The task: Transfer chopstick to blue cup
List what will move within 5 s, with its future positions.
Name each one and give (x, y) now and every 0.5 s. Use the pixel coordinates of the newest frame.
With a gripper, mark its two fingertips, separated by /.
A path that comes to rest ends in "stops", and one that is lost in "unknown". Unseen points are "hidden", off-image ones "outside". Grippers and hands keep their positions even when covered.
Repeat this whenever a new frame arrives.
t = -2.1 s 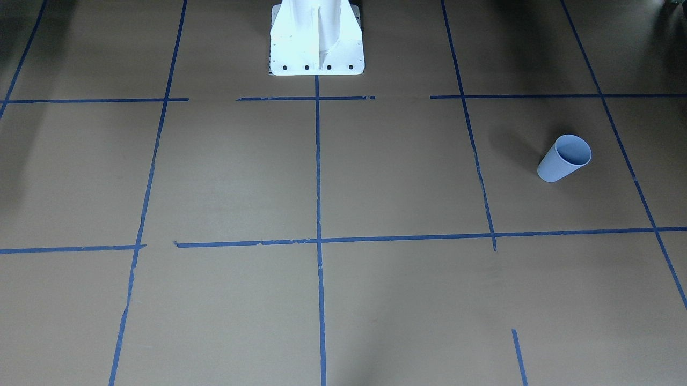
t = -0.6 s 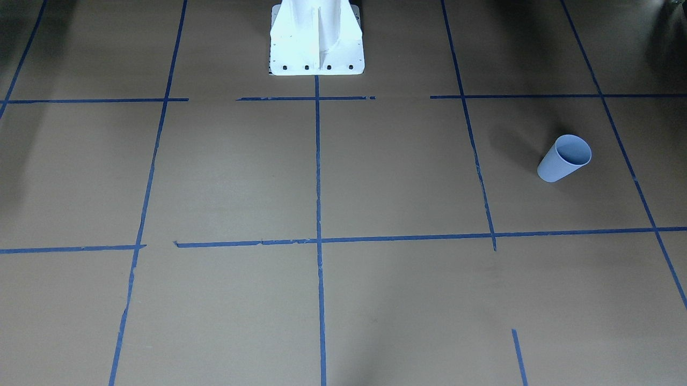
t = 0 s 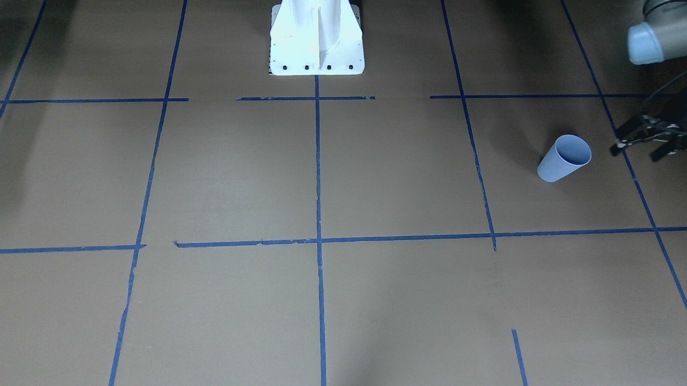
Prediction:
blue cup: (565, 158) (565, 158) (564, 158) (563, 159) (520, 160) (458, 162) (399, 163) (356, 164) (313, 165) stops
robot's left gripper: (653, 160)/(614, 154) (615, 157)/(578, 155) (599, 155)/(566, 153) (582, 160)/(567, 160) (560, 166)/(558, 166) (482, 172)/(481, 172) (377, 161)/(376, 161) (331, 163)/(330, 163) (331, 163)/(330, 163) (333, 161)/(331, 161) (354, 156)/(320, 157)

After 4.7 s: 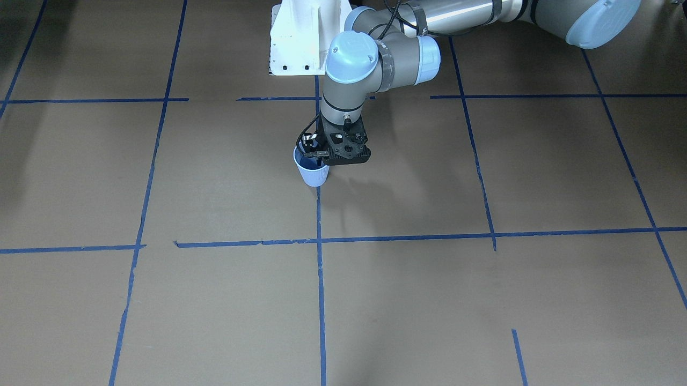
robot's left gripper: (340, 159)/(323, 160) (375, 153)/(336, 153) (487, 160)/(446, 152) (628, 160)/(585, 150) outside/(663, 130) outside/(669, 124) stops

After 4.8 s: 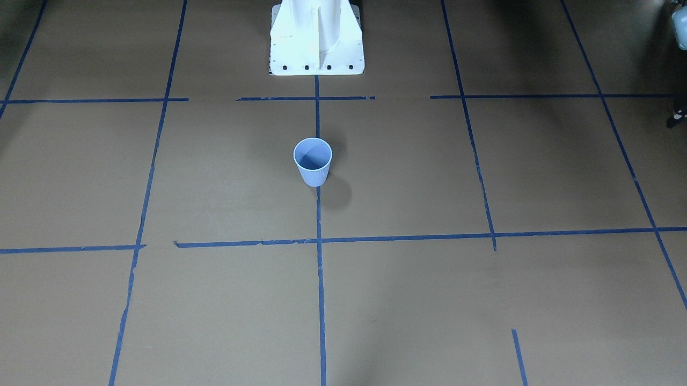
pink chopstick: hidden hidden hidden hidden hidden (274, 161) (283, 160) (295, 159) (299, 162) stops
robot's right gripper: outside outside outside (19, 182)/(15, 182) (164, 176)/(160, 176) (253, 175)/(249, 174) (283, 171)/(279, 170) (293, 168)/(289, 167) (294, 170)/(291, 169) (297, 173)/(291, 171) (305, 180)/(272, 172)

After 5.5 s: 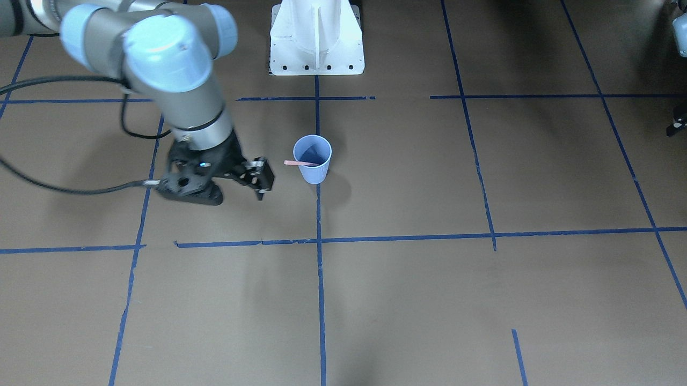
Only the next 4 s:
robot's left gripper: outside/(669, 134) outside/(672, 139) outside/(686, 133) outside outside outside stops
robot's right gripper: (266, 193)/(223, 187) (169, 211)/(123, 212) (35, 198)/outside outside outside stops

